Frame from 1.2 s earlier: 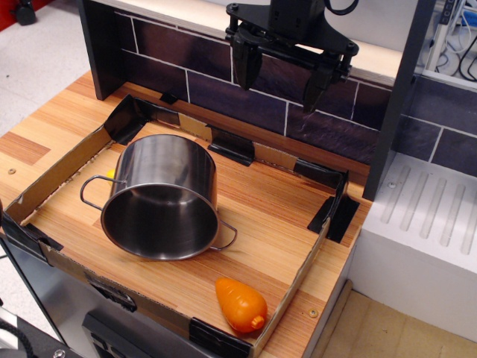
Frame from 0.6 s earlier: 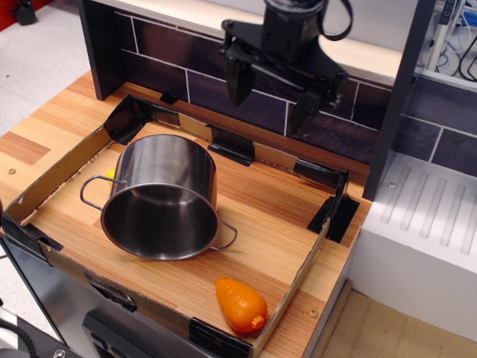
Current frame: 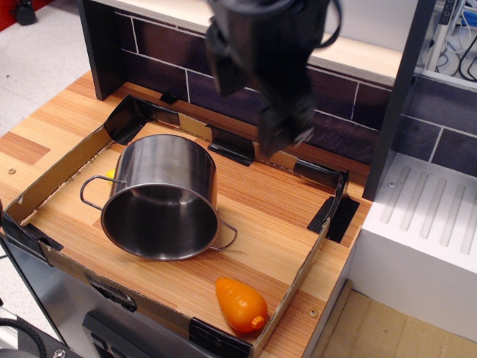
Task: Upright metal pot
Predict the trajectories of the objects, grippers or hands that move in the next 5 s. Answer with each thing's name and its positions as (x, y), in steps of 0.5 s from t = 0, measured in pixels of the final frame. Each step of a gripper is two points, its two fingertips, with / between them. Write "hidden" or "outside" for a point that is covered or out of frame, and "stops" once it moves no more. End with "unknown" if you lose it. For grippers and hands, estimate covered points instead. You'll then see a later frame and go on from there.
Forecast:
metal pot with two handles: (161, 198) (161, 198) (161, 198) (161, 198) (161, 198) (167, 197) (173, 207) (169, 222) (165, 204) (168, 202) (170, 209)
black robot gripper: (226, 95)/(266, 156) (169, 118)/(185, 189) (145, 142)/(146, 208) (145, 151)/(145, 211) (144, 158)/(142, 216) (142, 172)/(142, 208) (138, 184)/(141, 198) (126, 184)/(131, 194) (113, 172)/(121, 183) (111, 168)/(121, 183) (112, 160)/(129, 180)

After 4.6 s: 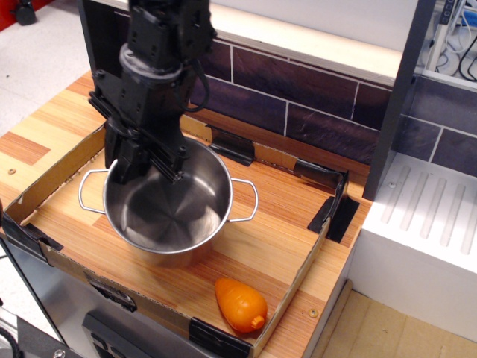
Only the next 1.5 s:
metal pot with two handles: (168, 202) (171, 211) (173, 219) (175, 227)
black robot gripper: (111, 167)/(121, 183) (112, 158)/(131, 179) (113, 149)/(140, 176) (114, 140)/(149, 172)

